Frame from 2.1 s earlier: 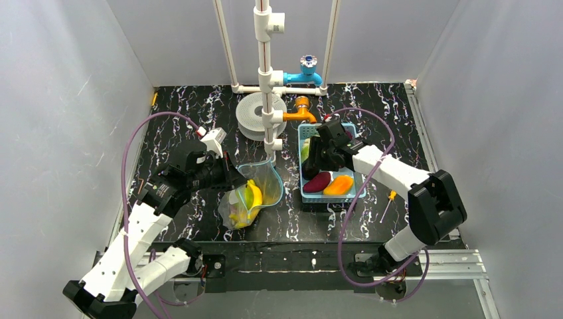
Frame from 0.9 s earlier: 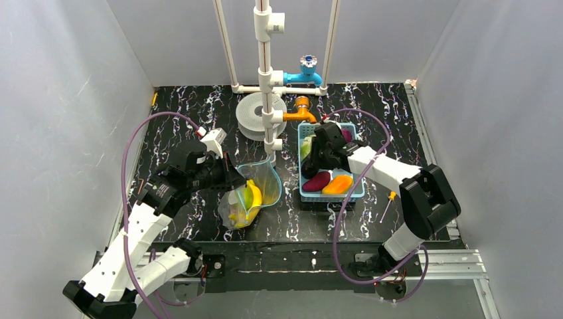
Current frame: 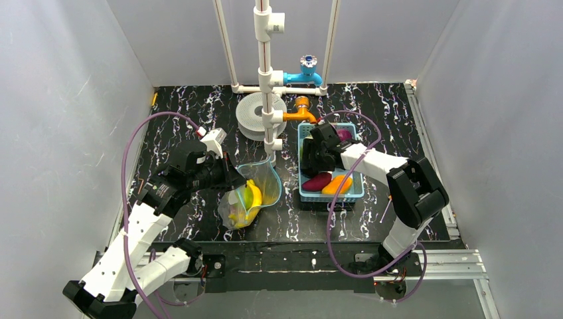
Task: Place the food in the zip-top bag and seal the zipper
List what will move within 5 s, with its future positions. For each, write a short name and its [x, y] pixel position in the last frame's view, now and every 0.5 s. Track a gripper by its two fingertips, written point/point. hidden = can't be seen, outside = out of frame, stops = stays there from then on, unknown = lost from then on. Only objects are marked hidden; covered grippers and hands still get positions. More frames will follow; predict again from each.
dark round avocado: [309, 167] [312, 164] [309, 166] [291, 171] [267, 168] [263, 184] [262, 196] [259, 199] stops
robot's right gripper: [302, 166]/[319, 168] [305, 158]/[322, 160] [308, 171]/[324, 173] [279, 167]/[296, 161] [256, 170]/[272, 159] [252, 178]/[268, 165] [249, 177]/[268, 161] [251, 174]/[271, 158] [278, 157]/[303, 147] [328, 146]/[350, 156] [315, 164]/[334, 178]

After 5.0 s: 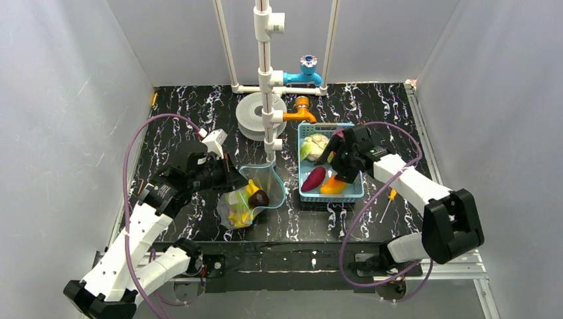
purple sweet potato: [313, 180] [313, 180] [313, 180] [313, 179] [320, 171] [308, 162] [270, 162] [262, 181] [256, 197] [251, 205] [248, 210]
robot's right gripper: [316, 163]/[334, 177] [314, 165]/[332, 178] [303, 172]/[320, 181] [310, 175]/[320, 180] [321, 165]/[331, 170] [307, 160]/[317, 161] [267, 166]/[276, 161] [253, 192]/[266, 185] [251, 194]/[268, 185] [255, 192]/[269, 186] [296, 153]/[317, 153]

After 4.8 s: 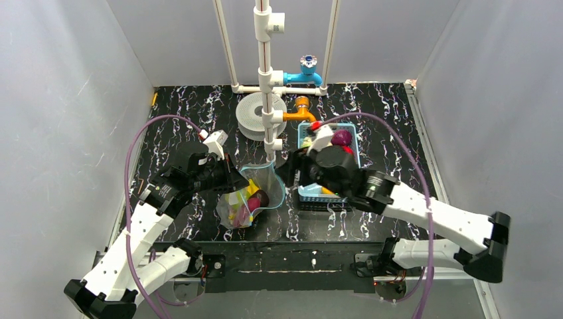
white cauliflower with green leaves: [317, 147] [315, 147] [315, 147] [315, 147] [315, 147] [315, 149] [316, 154] [308, 165] [290, 177] [272, 182] [270, 186]
robot's right gripper: [276, 169]/[294, 164] [317, 150]/[337, 161] [321, 152]/[332, 174] [321, 147]/[328, 169] [319, 142]/[323, 158] [323, 150]/[323, 151] [326, 151]/[326, 152] [321, 162]/[322, 162] [299, 170]/[300, 170] [280, 184]/[281, 184] [273, 181]/[274, 181]

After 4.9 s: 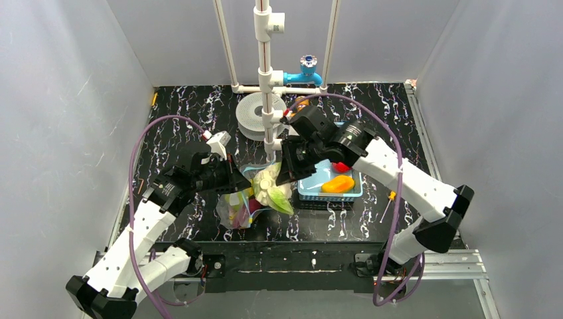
clear zip-top bag with blue zipper: [250, 196] [248, 197] [248, 196] [248, 195] [247, 198] [248, 199] [247, 198] [248, 197] [247, 195] [246, 179] [242, 186]
purple sweet potato: [248, 211] [249, 212] [250, 213] [251, 214] [249, 217] [249, 219] [252, 218] [251, 218] [248, 218] [259, 192] [253, 201]
white cauliflower with green leaves: [272, 187] [265, 183] [261, 180] [259, 177] [255, 184] [253, 187] [253, 184] [253, 183] [250, 182] [235, 170] [233, 177]
yellow banana: [249, 203] [248, 205] [249, 208] [249, 210] [248, 211] [248, 212] [249, 214] [249, 214] [249, 214] [269, 194] [261, 204]
green pear: [238, 200] [235, 202] [233, 204] [230, 205] [230, 207] [231, 209] [232, 211] [232, 211] [231, 212] hidden [238, 204]
robot's left gripper: [250, 184]/[250, 184] [248, 184]/[248, 184] [251, 185]/[251, 185] [251, 184]/[251, 184] [250, 184]/[250, 184] [251, 183]/[251, 183] [250, 181]/[250, 181] [250, 181]/[250, 181] [247, 182]/[247, 182] [234, 179]/[234, 179] [232, 189]/[232, 189]
robot's right gripper: [279, 183]/[280, 183] [271, 177]/[272, 177] [264, 175]/[265, 175] [264, 173]/[265, 173] [255, 183]/[261, 182] [247, 181]/[263, 179] [253, 179]/[275, 175] [272, 178]/[291, 175] [273, 184]/[273, 184] [242, 163]/[242, 163] [235, 179]/[238, 178]

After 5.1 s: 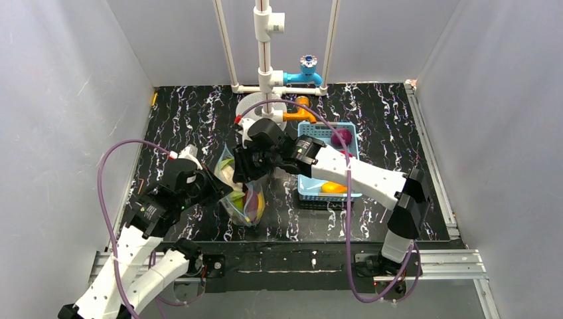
clear zip-top bag with blue zipper: [241, 188] [240, 188] [239, 189] [243, 189] [250, 189] [254, 190] [255, 193] [255, 196] [254, 198] [250, 202] [248, 203]
purple sweet potato: [252, 203] hidden hidden hidden [264, 210] [264, 210] [265, 211] [263, 204] [262, 197] stops
white cauliflower with green leaves: [232, 179] [232, 178] [232, 178] [238, 179] [246, 179] [251, 180] [252, 184] [247, 190] [242, 196] [235, 203] [233, 204]
yellow banana: [259, 206] hidden hidden hidden [267, 214] [267, 215] [268, 216] [271, 214] [275, 212] [271, 215] [270, 216]
green pear: [238, 204] hidden hidden hidden [247, 211] [248, 213] [249, 215] [253, 216] [257, 218] stops
robot's left gripper: [232, 189]/[232, 189] [231, 192]/[231, 192] [229, 193]/[229, 193] [228, 192]/[228, 192] [203, 181]/[221, 181] [244, 164]/[254, 182] [265, 175]/[267, 192] [264, 182]/[266, 193] [253, 180]/[253, 180] [241, 184]/[241, 184] [241, 185]/[241, 185]
robot's right gripper: [232, 180]/[239, 177] [243, 192]/[266, 175] [239, 228]/[259, 206] [248, 211]/[249, 211] [267, 194]/[267, 194] [270, 193]/[271, 192] [271, 197]/[271, 197] [270, 192]/[270, 191] [258, 184]/[260, 178] [252, 189]/[268, 172] [247, 186]/[253, 177]

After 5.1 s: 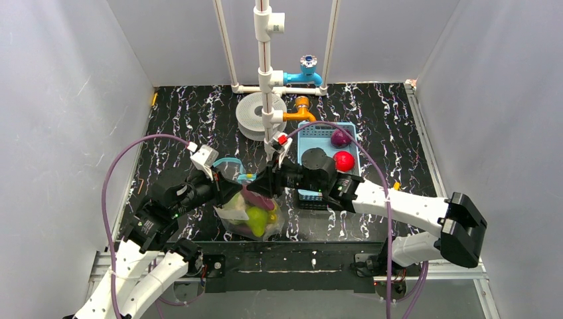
clear zip-top bag with blue zipper: [248, 203] [248, 206] [251, 214] [255, 215] [260, 214] [260, 217] [260, 216] [261, 217] [258, 216] [254, 213] [249, 209]
purple sweet potato: [259, 198] [259, 202] [261, 211] [267, 211] [269, 211] [270, 211] [271, 211] [271, 211] [270, 210] [270, 206] [268, 193]
white cauliflower with green leaves: [233, 204] [233, 204] [235, 204] [239, 208] [245, 207] [244, 206] [243, 209] [244, 209] [240, 212] [239, 215] [244, 219]
yellow banana: [270, 216] [271, 219] [274, 229] [280, 228] [282, 229] [283, 229] [286, 226] [286, 226] [286, 225] [287, 224] hidden
green pear: [257, 220] [257, 224] [256, 234] [262, 232] [265, 233] [266, 233] [269, 232] [269, 232] [271, 231] [274, 224] [276, 207]
robot's left gripper: [241, 185]/[241, 185] [234, 178]/[245, 186] [257, 172]/[264, 183] [267, 188]/[268, 194] [255, 174]/[262, 188] [266, 183]/[268, 188] [264, 190]/[265, 192] [264, 190]/[264, 190] [262, 191]/[263, 191] [260, 189]/[260, 190] [250, 192]/[250, 192]
robot's right gripper: [247, 186]/[251, 181] [253, 182]/[253, 182] [259, 195]/[259, 195] [262, 193]/[262, 193] [264, 193]/[264, 193] [264, 194]/[264, 194] [265, 195]/[265, 195] [265, 195]/[265, 195] [263, 198]/[263, 192] [261, 192]/[261, 192] [273, 174]/[273, 174]

